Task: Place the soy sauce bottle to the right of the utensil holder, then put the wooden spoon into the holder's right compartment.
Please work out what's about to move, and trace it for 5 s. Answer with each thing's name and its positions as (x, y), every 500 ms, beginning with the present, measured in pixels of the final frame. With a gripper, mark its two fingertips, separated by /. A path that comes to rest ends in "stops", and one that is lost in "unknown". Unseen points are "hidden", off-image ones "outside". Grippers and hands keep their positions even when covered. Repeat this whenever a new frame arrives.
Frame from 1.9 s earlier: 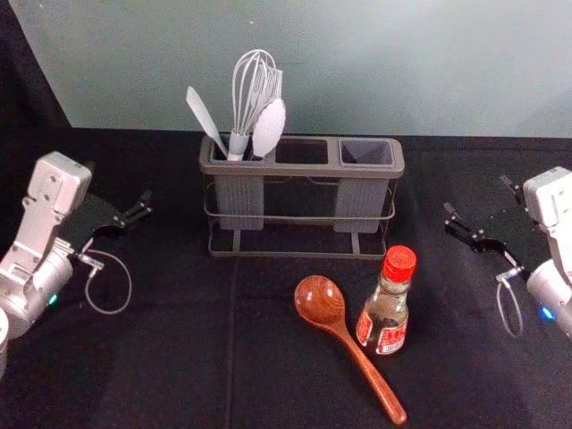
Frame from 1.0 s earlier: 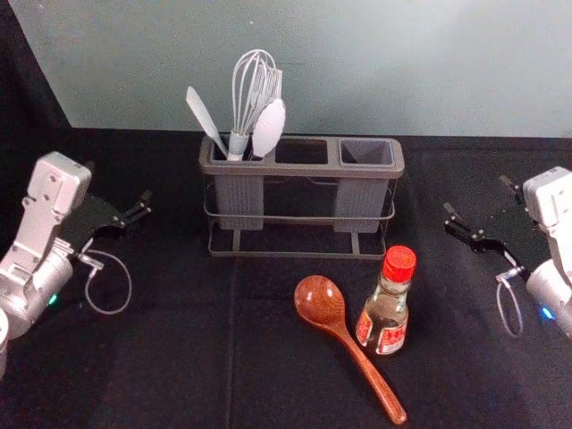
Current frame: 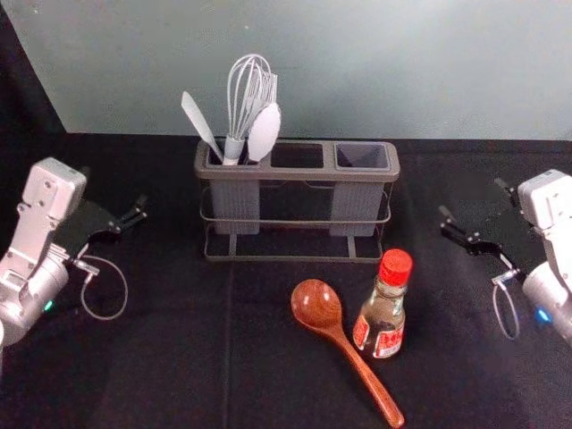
soy sauce bottle with red cap: (384, 305) (384, 305) (384, 305) (384, 305) (384, 305) (384, 305) (384, 305) (386, 307) (409, 296) (437, 258) (436, 230)
robot's right gripper: (447, 219)/(499, 192) (451, 219)/(503, 192) (468, 248)/(522, 219) (460, 293)/(515, 262) (421, 315)/(474, 280) (371, 298)/(421, 261) (358, 282)/(407, 248) (366, 275)/(394, 256) (394, 264)/(415, 251) (428, 224)/(449, 213) (428, 192)/(449, 183)

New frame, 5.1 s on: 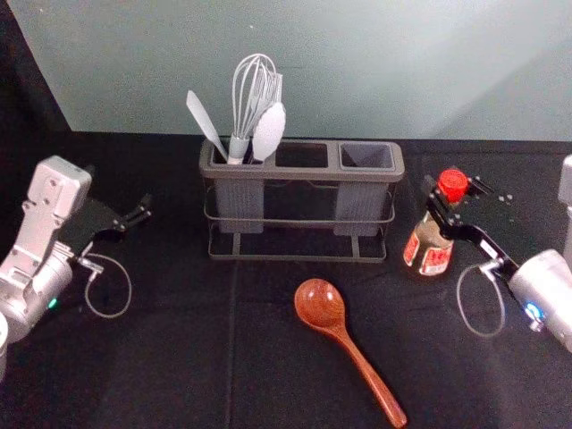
soy sauce bottle with red cap: (435, 225) (427, 207) (423, 204) (416, 206) stops
robot's right gripper: (426, 189)/(447, 181) (419, 172)/(439, 164) (415, 167)/(435, 160) (410, 166)/(449, 151) (420, 168)/(473, 148) (401, 216)/(454, 187) (350, 275)/(400, 240) (316, 305)/(365, 267) (314, 306)/(362, 269) (314, 306)/(362, 269) (313, 314)/(360, 277)

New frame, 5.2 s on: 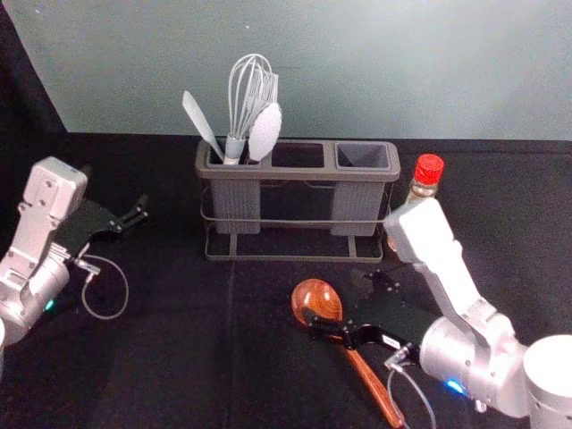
wooden spoon: (345, 343) (345, 343) (345, 343) (345, 342) (345, 341) (345, 341) (345, 344) (343, 343) (358, 335) (378, 324) (395, 309)
robot's right gripper: (310, 322)/(356, 285) (299, 325)/(345, 289) (294, 328)/(338, 294) (291, 329)/(336, 296) (297, 326)/(341, 293) (291, 328)/(335, 295) (289, 331)/(333, 297) (291, 332)/(335, 298) (295, 328)/(332, 300) (317, 313)/(356, 285) (348, 287)/(391, 257)

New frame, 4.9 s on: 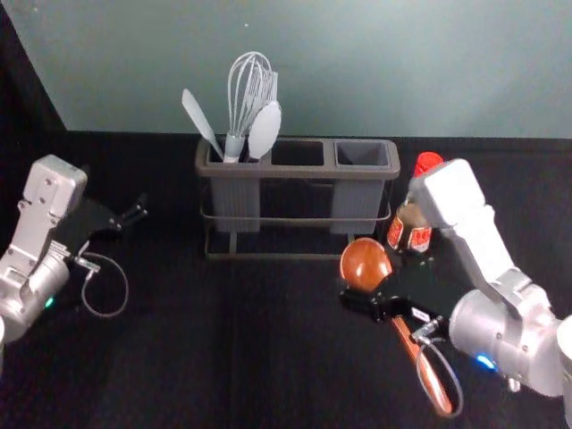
wooden spoon: (393, 315) (404, 283) (410, 243) (411, 240) (409, 236) (401, 201) (391, 145) (383, 109) (376, 78) (369, 73) (364, 87)
robot's right gripper: (343, 295)/(385, 265) (360, 261)/(405, 232) (372, 219)/(424, 188) (375, 217)/(428, 186) (376, 216)/(429, 184) (347, 183)/(401, 149) (347, 109)/(402, 76) (343, 68)/(397, 38) (336, 36)/(390, 8) (337, 28)/(390, 3) (328, 36)/(380, 12)

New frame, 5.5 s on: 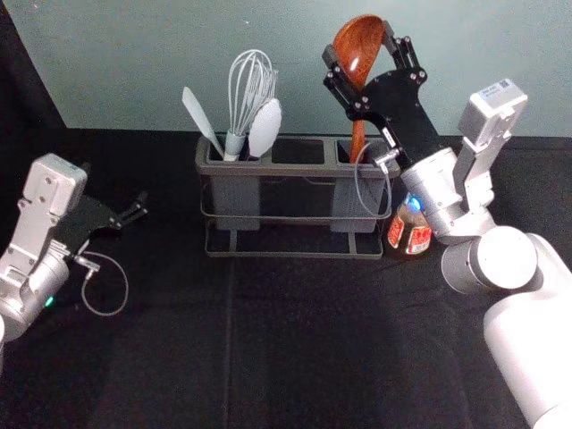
wooden spoon: (358, 100) (358, 123) (354, 136) (349, 145) (346, 152) (342, 159) stops
robot's right gripper: (331, 62)/(381, 40) (332, 86)/(380, 65) (332, 99)/(380, 78) (347, 83)/(408, 60) (408, 53)/(478, 30) (456, 40)/(530, 17) (507, 36)/outside (482, 89)/(549, 61) (465, 151)/(522, 126) (458, 175)/(512, 152) (449, 188)/(502, 165)

